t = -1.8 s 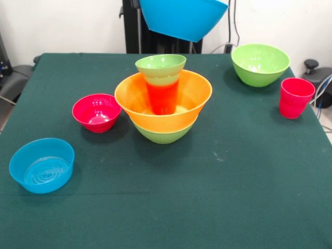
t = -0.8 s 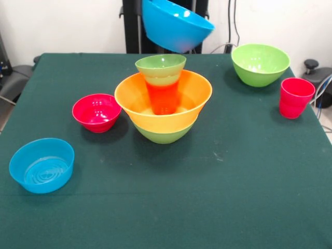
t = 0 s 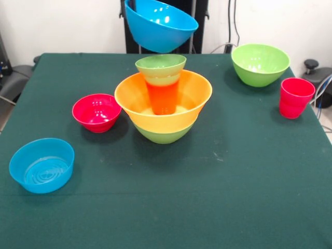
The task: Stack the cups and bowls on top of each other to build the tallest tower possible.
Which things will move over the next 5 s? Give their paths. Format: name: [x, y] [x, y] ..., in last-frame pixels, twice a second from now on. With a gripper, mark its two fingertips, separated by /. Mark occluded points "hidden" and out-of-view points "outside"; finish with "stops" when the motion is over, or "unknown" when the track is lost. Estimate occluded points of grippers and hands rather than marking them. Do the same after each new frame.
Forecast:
deep blue bowl: [160, 25] [167, 24] [175, 24] [185, 27] [187, 27] [180, 27] [173, 31] [168, 37] [164, 38] [164, 40] [168, 43]
gripper: [131, 16]/[131, 16] [143, 17]/[143, 17] [143, 17]/[143, 17] [156, 20]/[156, 20] [158, 21]/[158, 21] [151, 22]/[151, 22] [143, 25]/[143, 25] [138, 30]/[138, 30] [134, 32]/[134, 32] [134, 34]/[134, 34] [139, 38]/[139, 38]

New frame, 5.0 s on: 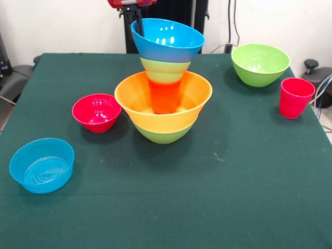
deep blue bowl: [168, 43] [164, 44] [165, 45] [169, 48] [171, 50] [170, 50] [159, 46] [159, 46] [159, 47] [166, 48] [173, 51]
small green bowl: [165, 68] [163, 70] [163, 70] [164, 71] [165, 71] [164, 72] [158, 65] [158, 65] [158, 65] [163, 68] [167, 72]
gripper: [139, 39]/[139, 39] [134, 39]/[134, 39] [133, 40]/[133, 40] [139, 44]/[139, 44] [140, 47]/[140, 47] [139, 48]/[139, 48] [146, 47]/[129, 49] [147, 47]/[130, 49] [147, 47]/[130, 49] [154, 53]/[136, 55] [164, 62]/[145, 64]

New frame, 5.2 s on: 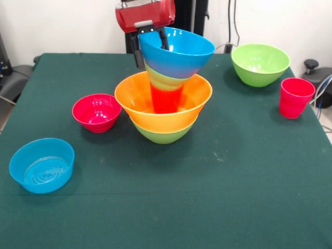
deep blue bowl: [176, 52] [175, 52] [170, 53] [163, 53] [138, 48] [104, 45] [122, 62] stops
small green bowl: [168, 74] [168, 74] [164, 75] [159, 75] [144, 68] [126, 74] [139, 87] [141, 82] stops
orange cup: [167, 97] [166, 97] [164, 97] [162, 98] [156, 93] [162, 93] [175, 93] [161, 90] [167, 92] stops
gripper: [165, 63]/[146, 66] [164, 63]/[145, 66] [160, 61]/[141, 64] [151, 54]/[131, 56] [144, 46]/[123, 48] [145, 46]/[124, 48] [152, 49]/[131, 51] [155, 49]/[134, 51] [153, 50]/[132, 51] [144, 50]/[124, 49] [135, 48]/[116, 47]

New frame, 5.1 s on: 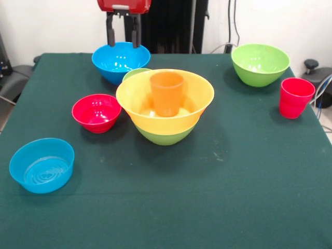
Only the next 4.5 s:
gripper: [134, 46]/[116, 45] [137, 44]/[120, 42] [144, 48]/[128, 46] [159, 55]/[143, 55] [160, 62]/[145, 61] [149, 60]/[134, 59] [142, 61]/[127, 60] [150, 64]/[135, 63] [152, 65]/[137, 64] [152, 67]/[138, 66]

